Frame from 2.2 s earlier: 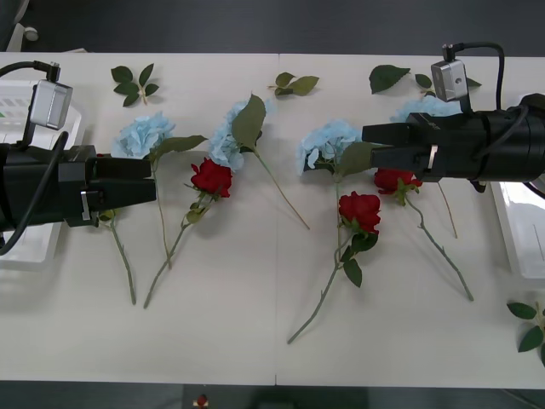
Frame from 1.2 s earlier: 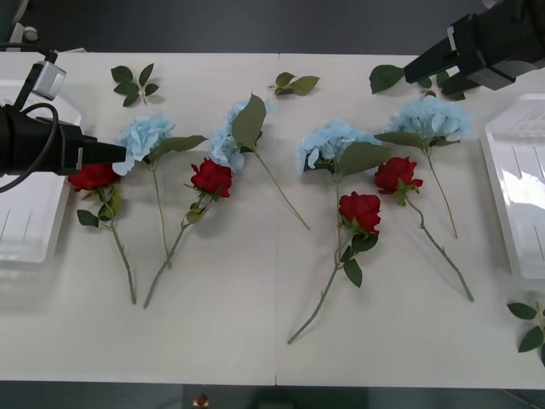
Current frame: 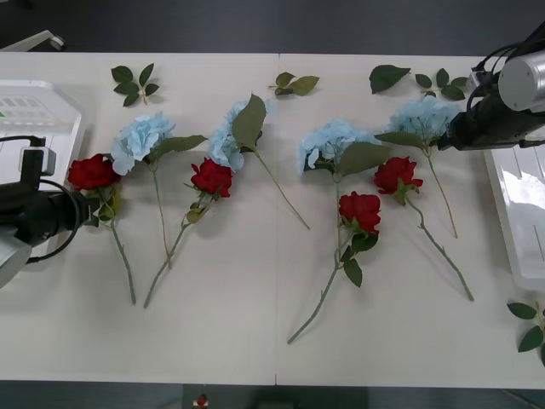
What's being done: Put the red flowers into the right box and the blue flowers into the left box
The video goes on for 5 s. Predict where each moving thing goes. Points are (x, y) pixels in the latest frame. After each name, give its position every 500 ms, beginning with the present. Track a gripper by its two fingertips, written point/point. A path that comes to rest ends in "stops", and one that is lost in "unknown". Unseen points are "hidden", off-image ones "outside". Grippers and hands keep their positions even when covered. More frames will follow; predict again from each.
red rose: (104, 211) (104, 211) (107, 212) (119, 202) (136, 185) (153, 169) (186, 159) (225, 152) (245, 130) (264, 111) (280, 107)
blue hydrangea: (427, 147) (427, 147) (426, 147) (442, 133) (471, 109) (499, 85) (484, 105) (448, 146) (446, 153) stops
robot's left gripper: (96, 203)/(47, 203) (128, 196)/(83, 197) (133, 201)/(101, 203) (124, 200)/(124, 200) (97, 198)/(97, 198) (148, 170)/(148, 170) (209, 163)/(209, 163) (233, 161)/(233, 161) (256, 127)/(256, 127) (275, 101)/(275, 101) (291, 95)/(291, 95)
robot's right gripper: (442, 146)/(488, 143) (436, 158)/(479, 150) (406, 169)/(446, 159) (411, 170)/(434, 166) (429, 166)/(429, 166) (483, 111)/(483, 111) (492, 111)/(492, 111) (449, 164)/(454, 163) (434, 166)/(469, 158) (485, 90)/(502, 91) (411, 139)/(416, 129)

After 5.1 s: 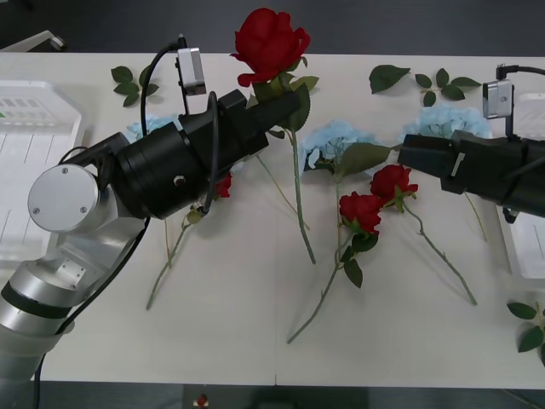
red rose: (282, 107) (293, 107) (301, 110) (302, 112) (309, 111) (328, 107) (388, 87) (529, 79) hidden hidden hidden
robot's left gripper: (295, 98)/(294, 98) (309, 97)/(308, 98) (311, 98)/(311, 99) (319, 106)/(319, 106) (319, 105)/(318, 106) (292, 107)/(282, 124) (158, 163)/(158, 167) (111, 178)/(85, 173) (134, 188)/(100, 186) (157, 172)/(117, 172) (177, 188)/(146, 187)
robot's right gripper: (399, 151)/(403, 140) (363, 201)/(364, 182) (297, 220)/(307, 197) (257, 201)/(267, 185) (265, 193)/(265, 193) (275, 195)/(275, 195) (389, 167)/(389, 166) (542, 156)/(542, 156) outside outside outside

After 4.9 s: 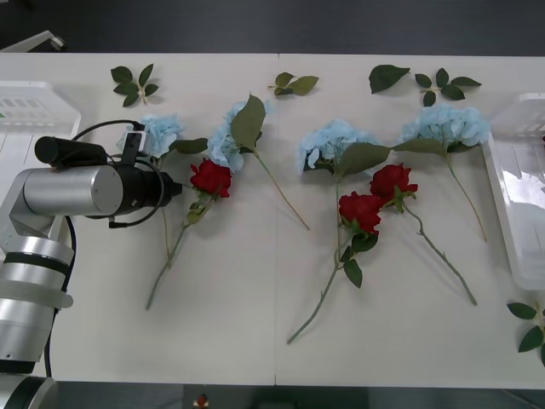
blue hydrangea: (448, 154) (448, 154) (448, 154) (448, 154) (447, 153) (444, 148) (441, 142) (432, 76) (389, 38) (314, 41) (292, 46)
blue hydrangea: (158, 166) (158, 167) (107, 113) (7, 53) hidden hidden (10, 165) stops
white plastic box: (36, 174) (36, 174) (36, 174) (36, 174) (36, 176) (34, 186) (33, 196) stops
robot's left gripper: (179, 187)/(144, 185) (162, 188)/(161, 188) (104, 140)/(104, 140) outside outside outside (2, 179)/outside (36, 115)/outside (147, 132)/(129, 131) (206, 218)/(199, 194) (272, 217)/(258, 188)
robot's right gripper: outside outside (484, 167)/(522, 154) (437, 182)/(473, 171) (418, 180)/(454, 168) (427, 175)/(432, 173) (440, 160)/(441, 160) (456, 77)/(457, 77) (369, 41)/(369, 41) (288, 56)/(288, 56) (269, 61)/(269, 61)

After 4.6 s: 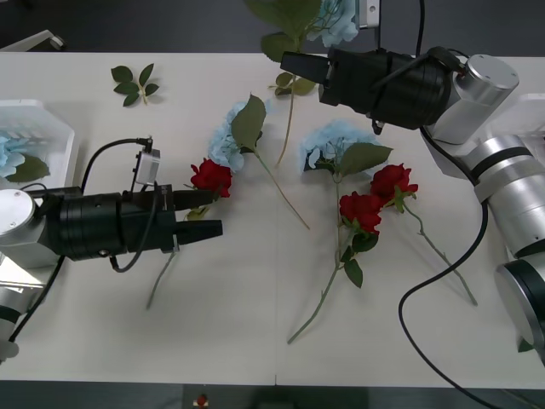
blue hydrangea: (300, 42) (290, 47) (288, 49) (287, 49) (287, 49) (281, 40) (258, 20) (126, 32) (56, 38) hidden hidden
robot's left gripper: (222, 225)/(214, 198) (277, 210)/(262, 182) (285, 168)/(264, 143) (300, 159)/(275, 134) (308, 158)/(297, 147) (301, 150)/(301, 149) (280, 120)/(280, 120) (162, 109)/(162, 109) outside outside outside
robot's right gripper: (281, 55)/(281, 55) (268, 63)/(268, 63) (268, 63)/(268, 63) (268, 64)/(268, 64) (268, 63)/(268, 63) (268, 61)/(268, 61) (268, 58)/(268, 51) (302, 83)/(309, 64) (383, 129)/(409, 109) (419, 167)/(450, 135) (408, 208)/(436, 175)

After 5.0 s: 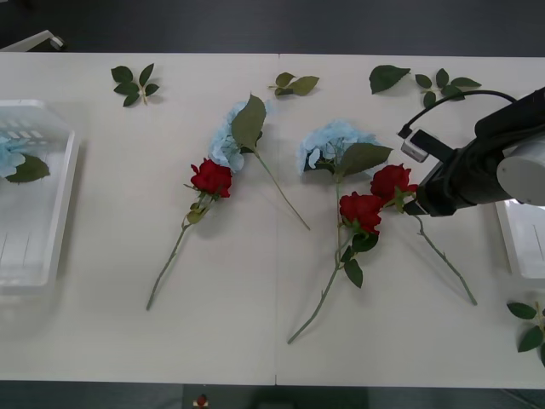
red rose: hidden hidden hidden hidden hidden hidden hidden hidden (543, 143) (542, 153) (541, 158)
red rose: (413, 217) (413, 217) (413, 217) (413, 217) (447, 173) (507, 110) hidden hidden hidden (530, 179) (530, 179)
red rose: (194, 215) (194, 215) (194, 215) (194, 215) (194, 215) (194, 215) (194, 215) (193, 215) (191, 210) (136, 165) (152, 113)
robot's left gripper: outside outside outside outside (117, 158)/(82, 142) (179, 200)/(146, 181) (209, 217)/(177, 191) (208, 215)/(179, 196) (203, 201)/(203, 201) (145, 166)/(145, 166) (151, 96)/(151, 96)
robot's right gripper: (408, 208)/(436, 175) (409, 228)/(436, 194) (399, 234)/(426, 204) (406, 224)/(415, 214) (414, 205)/(414, 204) (528, 102)/(529, 102) outside outside outside (492, 131)/(537, 125) (428, 100)/(456, 109)

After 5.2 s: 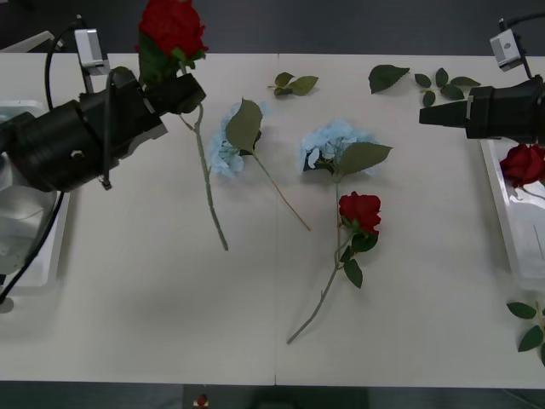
red rose: (181, 91) (238, 92) (273, 98) (282, 100) (280, 99) (309, 97) (384, 94) (459, 91) (536, 85) hidden (539, 135)
robot's left gripper: (193, 80)/(193, 80) (249, 78)/(249, 78) (288, 84)/(288, 84) (295, 84)/(294, 84) (295, 84)/(294, 84) (275, 88)/(267, 96) (183, 137)/(185, 139) (145, 136)/(146, 152) (197, 143)/(174, 158) (245, 139)/(205, 160) (276, 152)/(236, 173)
robot's right gripper: (422, 115)/(442, 119) (349, 151)/(356, 142) (314, 183)/(322, 159) (275, 194)/(288, 172) (270, 173)/(272, 170) (271, 170)/(272, 170) (302, 157)/(302, 156) (446, 152)/(447, 152) outside outside outside

